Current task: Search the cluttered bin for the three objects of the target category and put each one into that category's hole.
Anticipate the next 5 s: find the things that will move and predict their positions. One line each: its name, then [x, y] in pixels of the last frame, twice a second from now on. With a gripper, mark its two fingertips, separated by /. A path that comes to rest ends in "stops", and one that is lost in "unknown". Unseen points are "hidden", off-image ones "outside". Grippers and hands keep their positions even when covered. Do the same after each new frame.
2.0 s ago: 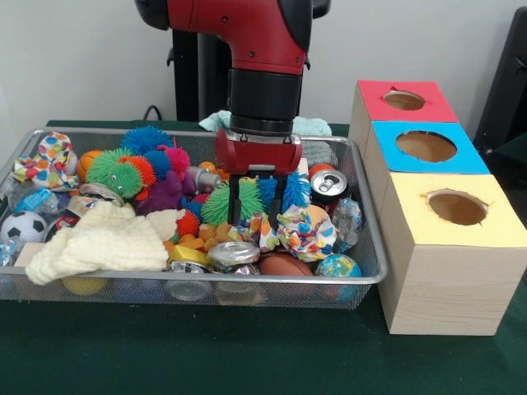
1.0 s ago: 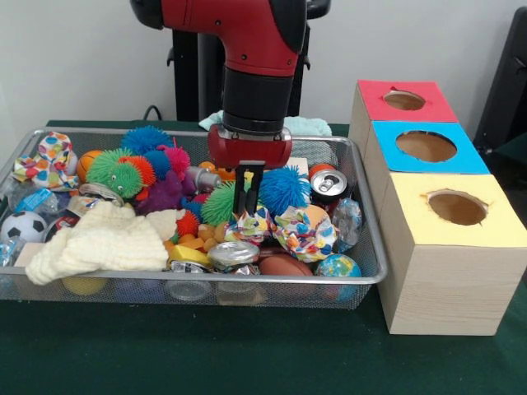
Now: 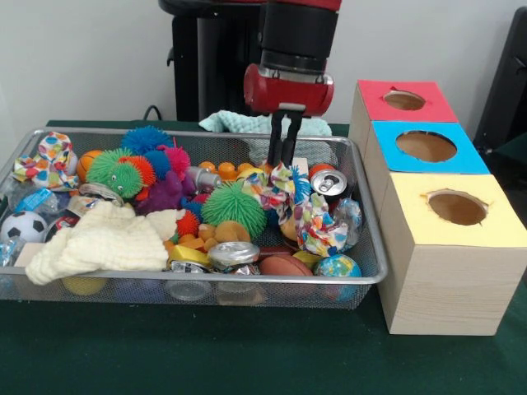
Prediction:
crumpled polka-dot paper: [271, 190] [269, 165] [269, 151] [276, 146] [281, 144] [277, 145] [274, 145] [276, 145] [281, 143] [279, 143] [275, 143]
crumpled polka-dot paper ball: [315, 225] [308, 231] stops
robot gripper: [273, 166]/[285, 168] [271, 141]/[284, 143] [271, 128]/[283, 129] [277, 122]/[289, 124] [283, 120]/[295, 123] [279, 121]/[291, 123] [276, 121]/[288, 123] [277, 121]/[290, 123] [282, 119]/[295, 122] [280, 119]/[293, 122] [276, 119]/[288, 122]

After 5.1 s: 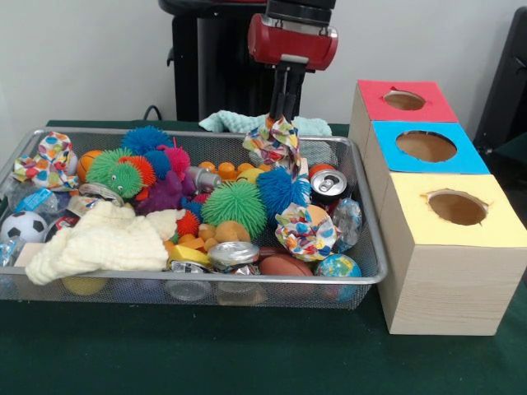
crumpled polka-dot paper: [274, 143] [275, 141] [276, 141] [277, 141] [285, 140] [298, 139] [327, 130] [356, 127] [355, 127] [352, 128] [333, 128]
robot gripper: [275, 119]/[287, 122] [276, 118]/[287, 120] [277, 117]/[288, 119] [278, 117]/[289, 119] [286, 116]/[298, 118] [299, 114]/[311, 116] [327, 106]/[339, 107] [356, 102]/[368, 104] [356, 102]/[368, 104] [352, 102]/[365, 104] [334, 102]/[347, 104]

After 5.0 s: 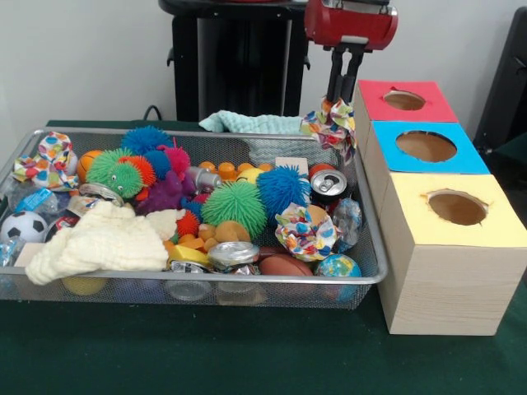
crumpled polka-dot paper: [331, 128] [328, 128] [311, 134] [297, 141] [301, 150] [318, 151] [332, 151] [346, 152] [371, 150] [404, 146] [411, 141]
robot gripper: [332, 102]/[345, 104] [328, 103]/[341, 104] [310, 109]/[323, 110] [295, 117]/[308, 118] [299, 126]/[312, 127] [315, 127]/[329, 128] [330, 126]/[344, 127] [344, 127]/[357, 127] [372, 125]/[385, 125] [412, 120]/[426, 119] [419, 116]/[432, 114]

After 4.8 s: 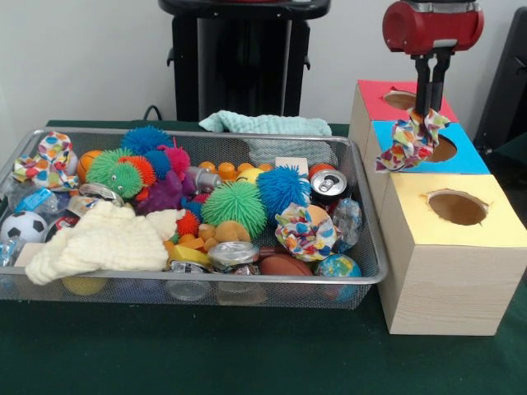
crumpled polka-dot paper: [413, 141] [409, 141] [383, 143] [290, 146] [257, 157] [264, 219] stops
robot gripper: [421, 115]/[434, 114] [417, 116]/[430, 114] [385, 116]/[399, 115] [291, 118]/[306, 118] [259, 132]/[273, 132] [264, 137]/[305, 135] [276, 137]/[315, 135] [285, 134]/[323, 132] [289, 133]/[326, 132] [287, 132]/[324, 131] [283, 129]/[321, 128]

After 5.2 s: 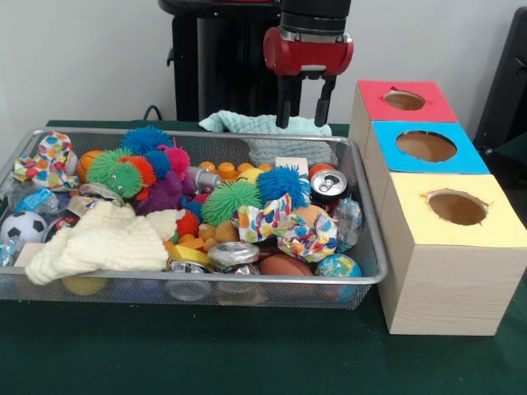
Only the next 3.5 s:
robot gripper: [282, 128]/[319, 127] [262, 105]/[298, 105] [257, 93]/[292, 94] [263, 92]/[296, 92] [269, 97]/[301, 97] [271, 100]/[300, 100] [282, 94]/[311, 93] [298, 77]/[329, 75]

